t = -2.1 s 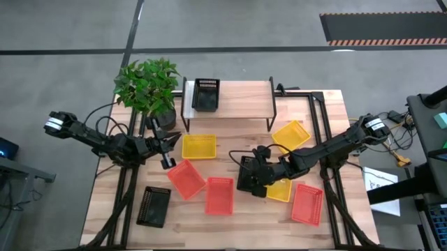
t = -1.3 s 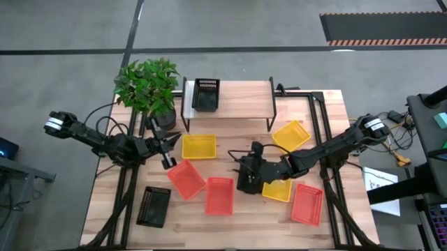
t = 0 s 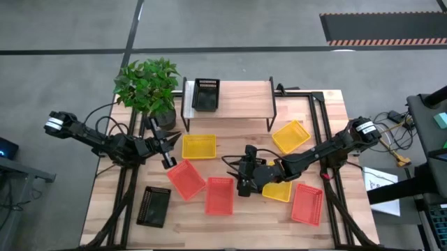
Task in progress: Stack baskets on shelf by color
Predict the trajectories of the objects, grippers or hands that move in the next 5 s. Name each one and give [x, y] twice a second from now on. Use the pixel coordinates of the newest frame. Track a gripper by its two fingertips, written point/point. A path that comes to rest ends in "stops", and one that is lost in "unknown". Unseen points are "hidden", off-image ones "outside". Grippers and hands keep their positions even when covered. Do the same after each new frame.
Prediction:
yellow plastic basket: [291, 137] [291, 137] [291, 137] [291, 137] [291, 137] [291, 137] [290, 137] [286, 137] [283, 137] [260, 142] [244, 111]
robot's right gripper: [227, 172]/[228, 165] [224, 167]/[225, 165] [224, 170]/[225, 164] [221, 161]/[224, 151] [246, 163]/[251, 155] [273, 153]/[280, 146] [275, 151]/[282, 146] [279, 149]/[279, 149] [275, 150]/[275, 150] [259, 163]/[259, 163] [242, 126]/[242, 126]

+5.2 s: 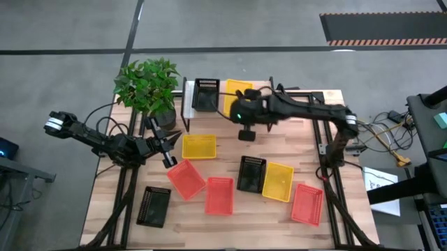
yellow plastic basket: [237, 98] [231, 96] stops
red plastic basket: [219, 196] [219, 196] [219, 196] [219, 196] [219, 196] [219, 196] [219, 196] [219, 196] [219, 196] [218, 193] [219, 187]
robot's right gripper: [240, 115]/[240, 115] [235, 109]/[235, 109] [231, 109]/[231, 109] [232, 109]/[232, 109] [232, 110]/[232, 107] [231, 111]/[232, 107] [226, 161]/[226, 155] [221, 211]/[220, 202] [216, 220]/[216, 211] [216, 212]/[216, 212] [220, 206]/[220, 206]

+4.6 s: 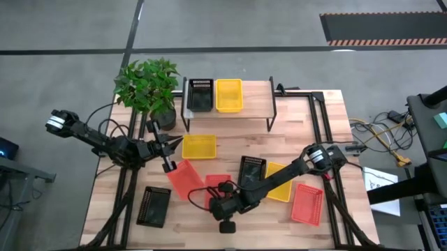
red plastic basket: [218, 192] [219, 185] [234, 132] [249, 89] [257, 88] [258, 94] stops
robot's right gripper: [216, 212]/[216, 212] [221, 202]/[221, 202] [233, 149]/[233, 149] [247, 102]/[247, 102] [256, 101]/[256, 101] [256, 106]/[256, 106] [256, 109]/[256, 108] [257, 109]/[257, 106] [259, 127]/[260, 123] [232, 165]/[231, 161] [219, 175]/[219, 172]

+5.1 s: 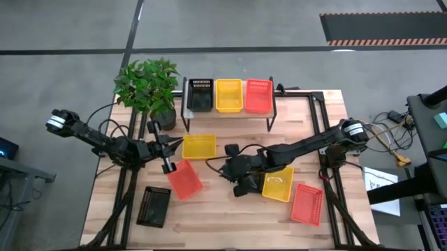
yellow plastic basket: [199, 146] [199, 146] [199, 146] [198, 146] [199, 146] [210, 154] [225, 163] [231, 114] [230, 87] stops
robot's right gripper: [219, 174]/[218, 170] [221, 159]/[219, 153] [219, 153]/[217, 148] [216, 151]/[213, 145] [210, 154]/[207, 151] [211, 169]/[211, 169] [224, 173]/[224, 173] [229, 129]/[229, 129] [224, 95]/[224, 95] [223, 97]/[223, 97] [222, 101]/[222, 101]

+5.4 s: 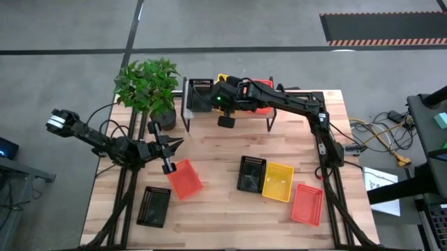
robot's left gripper: [182, 139]/[183, 140] [182, 139]/[183, 140] [182, 139]/[182, 139] [187, 143]/[187, 144] [200, 160]/[200, 161] [212, 165]/[212, 166] [215, 166]/[215, 166] [217, 167]/[217, 168] [217, 172]/[217, 173] [226, 189]/[226, 189] [208, 195]/[208, 196]
robot's right gripper: [222, 103]/[222, 102] [223, 105]/[224, 100] [225, 133]/[225, 130] [239, 165]/[239, 164] [249, 162]/[249, 161] [261, 143]/[261, 142] [264, 147]/[264, 146] [267, 151]/[267, 150] stops

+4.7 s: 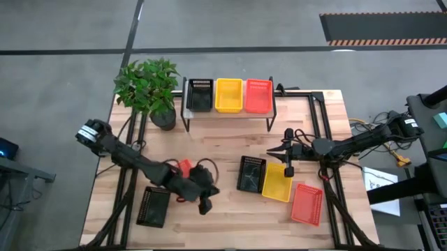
black plastic basket: [154, 206] [154, 206] [154, 206] [154, 206] [154, 206] [152, 207] [159, 200] [168, 191] [193, 150] [204, 106] [199, 89]
robot's left gripper: [219, 191]/[219, 192] [200, 204]/[200, 204] [155, 225]/[155, 225] [143, 232]/[143, 235] [148, 219]/[146, 229] [152, 226]/[152, 230] [153, 231]/[153, 231] [164, 215]/[164, 215] [195, 177]/[195, 177] [201, 117]/[201, 117] [199, 106]/[199, 106]

